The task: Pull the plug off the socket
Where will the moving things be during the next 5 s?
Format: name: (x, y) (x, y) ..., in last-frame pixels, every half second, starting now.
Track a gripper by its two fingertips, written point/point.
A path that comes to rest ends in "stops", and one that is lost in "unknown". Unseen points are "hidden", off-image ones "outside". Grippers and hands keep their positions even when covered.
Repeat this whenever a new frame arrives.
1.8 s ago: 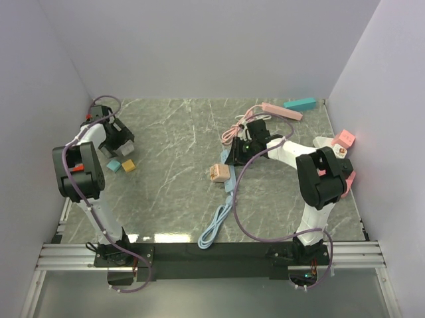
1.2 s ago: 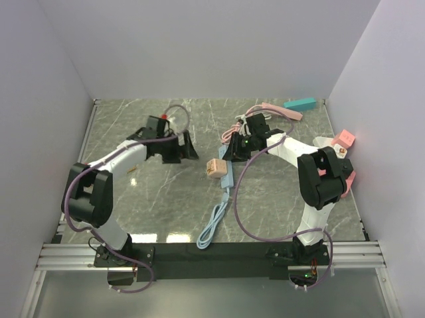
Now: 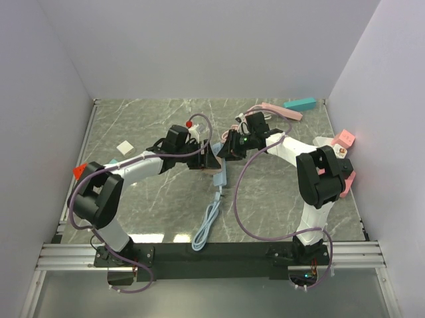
beige cube plug: (212, 166) (192, 149) (136, 141) (130, 148) (134, 152) (139, 156) stops
light blue power strip: (219, 164) (230, 166) (240, 149) (276, 106) (276, 112) (274, 118) stops
pink triangular socket: (339, 180) (339, 180) (339, 180) hidden hidden (339, 180) (339, 180) (339, 180) (339, 180) (337, 179) (319, 175)
black cube plug: (343, 168) (343, 168) hidden hidden hidden hidden (343, 168) (343, 168) (343, 168) (341, 168) (321, 163)
robot's left gripper: (209, 167)/(220, 166) (190, 152)/(201, 150) (137, 142)/(148, 134) (127, 152)/(137, 143) (129, 162)/(144, 148) (134, 152)/(149, 139) (143, 153)/(158, 142) (159, 156)/(174, 147) (165, 155)/(179, 145) stops
robot's right gripper: (216, 157)/(221, 159) (228, 159)/(233, 161) (239, 145)/(243, 149) (281, 101)/(281, 106) (284, 99)/(282, 108) (288, 91)/(289, 109) (311, 139)/(326, 155) (337, 155)/(357, 167) (331, 157)/(352, 167) (332, 162)/(352, 172) (314, 159)/(332, 167)

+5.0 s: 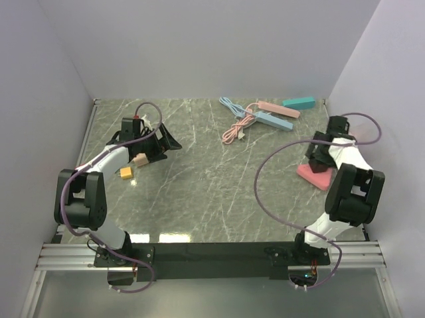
pink triangular socket: (318, 174) (265, 178) (226, 173) (222, 173) (222, 173) (221, 172) (224, 170) (236, 158) (244, 156) (242, 152) (272, 154)
black cube plug: (320, 162) (264, 166) (220, 163) (216, 163) (216, 163) (214, 163) (214, 163) (225, 157) (232, 155) (228, 152) (176, 135)
robot's left gripper: (167, 156)/(181, 147) (165, 159)/(179, 150) (164, 160)/(179, 151) (177, 155)/(193, 149) (210, 152)/(229, 156) (210, 161)/(223, 165) (211, 164)/(224, 162) (222, 159)/(232, 150) (230, 158)/(239, 148) (226, 155)/(234, 144) (177, 139)/(183, 128)
robot's right gripper: (311, 158)/(329, 166) (252, 163)/(270, 165) (207, 166)/(226, 160) (222, 131)/(243, 130) (241, 165)/(260, 173) (243, 164)/(259, 173) (239, 165)/(253, 175) (239, 158)/(254, 168) (243, 146)/(252, 153) (244, 145)/(250, 149) (273, 148)/(279, 151)

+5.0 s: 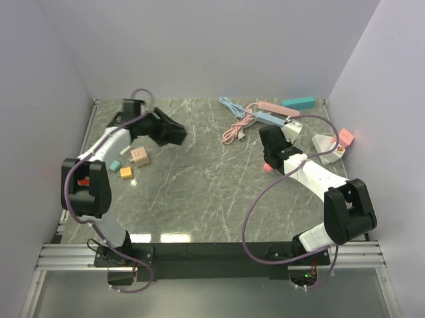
pink triangular socket: (272, 154) (291, 143) (302, 124) (300, 120) (303, 128) stops
black cube plug: (176, 135) (135, 138) (127, 144) (142, 141) (146, 138) (147, 137) (147, 137) (147, 137) hidden hidden hidden
white triangular socket: (326, 146) (326, 146) (326, 146) (326, 146) (326, 146) (326, 146) (326, 146) (303, 155) (247, 172) (219, 170) (212, 169)
pink cube plug: (343, 138) (343, 138) (343, 138) (343, 138) hidden hidden hidden hidden hidden (225, 153) (220, 152)
white cube plug with picture: (335, 151) (335, 151) (335, 151) (335, 151) hidden hidden hidden hidden hidden (230, 168) (222, 170)
robot's left gripper: (177, 139)/(183, 128) (131, 141)/(141, 131) (120, 149)/(131, 138) (116, 141)/(131, 125) (133, 142)/(148, 128) (157, 136)/(172, 125) (163, 138)/(178, 127) (166, 148)/(181, 137) (167, 154)/(182, 144) (174, 156)/(189, 148) (197, 140)/(217, 134)
robot's right gripper: (273, 148)/(280, 151) (294, 138)/(300, 142) (306, 124)/(311, 129) (299, 109)/(309, 122) (296, 106)/(308, 120) (335, 123)/(350, 140) (329, 147)/(342, 159) (316, 159)/(327, 170) (247, 172)/(261, 175) (215, 169)/(233, 167) (240, 139)/(260, 143)

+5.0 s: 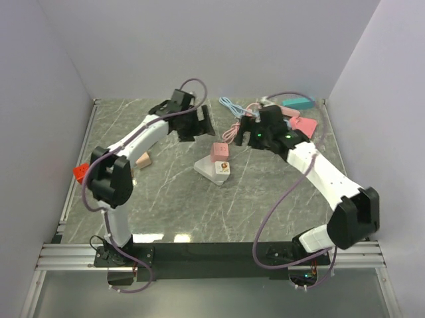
white triangular socket: (212, 169) (212, 169) (211, 169) (209, 160) (209, 139) (218, 144) (220, 147) (221, 147) (230, 148) (250, 150) (246, 151)
pink cube plug: (220, 152) (220, 152) (219, 152) (212, 146) (200, 129) (207, 134) (208, 137) (208, 138) (202, 132) (175, 120) (141, 128)
white cube plug with picture: (222, 170) (222, 170) (221, 170) (210, 165) (199, 149) (206, 154) (208, 157) (209, 158) (218, 157) (238, 157) (235, 158)
robot's left gripper: (195, 140)/(215, 134) (207, 150)/(229, 151) (210, 154)/(226, 156) (215, 150)/(230, 152) (200, 131)/(211, 127) (208, 134)/(217, 129) (210, 140)/(219, 134) (208, 138)/(217, 132) (206, 139)/(215, 133) (185, 118)/(193, 112) (131, 135)/(142, 126)
robot's right gripper: (235, 141)/(256, 144) (262, 144)/(282, 154) (261, 151)/(280, 161) (253, 151)/(270, 160) (230, 152)/(244, 157) (218, 149)/(233, 152) (209, 147)/(223, 149) (216, 146)/(222, 147) (219, 147)/(225, 148) (248, 149)/(254, 151) (244, 147)/(250, 149)

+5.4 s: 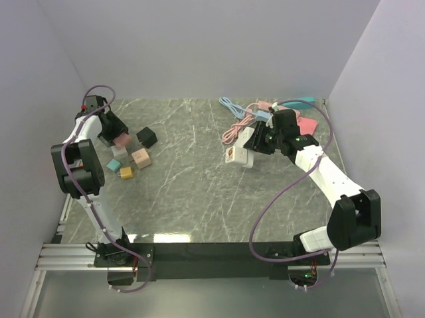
white triangular socket: (247, 148) (246, 145) (237, 152) (234, 148) (232, 144) (232, 143) (253, 141) (271, 139) (284, 139) stops
pink cube plug: (122, 138) (129, 131) (131, 126) stops
white cube plug with picture: (236, 156) (234, 153) (226, 160) (223, 158) (220, 152) (220, 150) (193, 135) (150, 140) (120, 143) (126, 141) (129, 140)
robot's left gripper: (117, 143)/(127, 134) (116, 141)/(131, 127) (203, 143)/(219, 140) (216, 149)/(231, 148) (214, 153)/(230, 151) (220, 154)/(231, 152) (188, 130)/(196, 125) (136, 130)/(146, 122) (117, 149)/(126, 139) (111, 145)/(125, 129) (118, 131)/(131, 116)
robot's right gripper: (245, 146)/(251, 148) (244, 144)/(250, 146) (234, 150)/(240, 152) (230, 148)/(236, 150) (229, 142)/(235, 145) (232, 143)/(238, 145) (265, 141)/(272, 144) (280, 134)/(286, 138) (284, 137)/(289, 142) (288, 134)/(291, 140) (284, 125)/(290, 140)

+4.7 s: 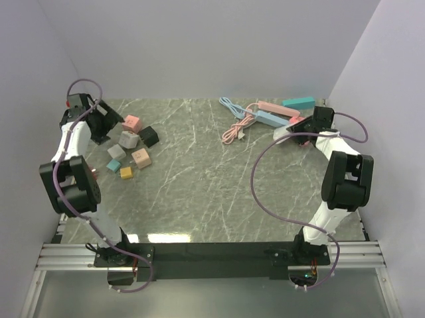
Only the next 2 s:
white triangular socket: (286, 136) (286, 142) (285, 145) stops
robot's left gripper: (110, 137)/(124, 121) (123, 134)/(136, 118) (137, 132)/(149, 118) (146, 127)/(159, 116) (142, 122)/(156, 117)
robot's right gripper: (287, 129)/(290, 135) (285, 133)/(291, 150) (293, 126)/(302, 144) (286, 143)/(298, 157) (283, 158)/(297, 170)

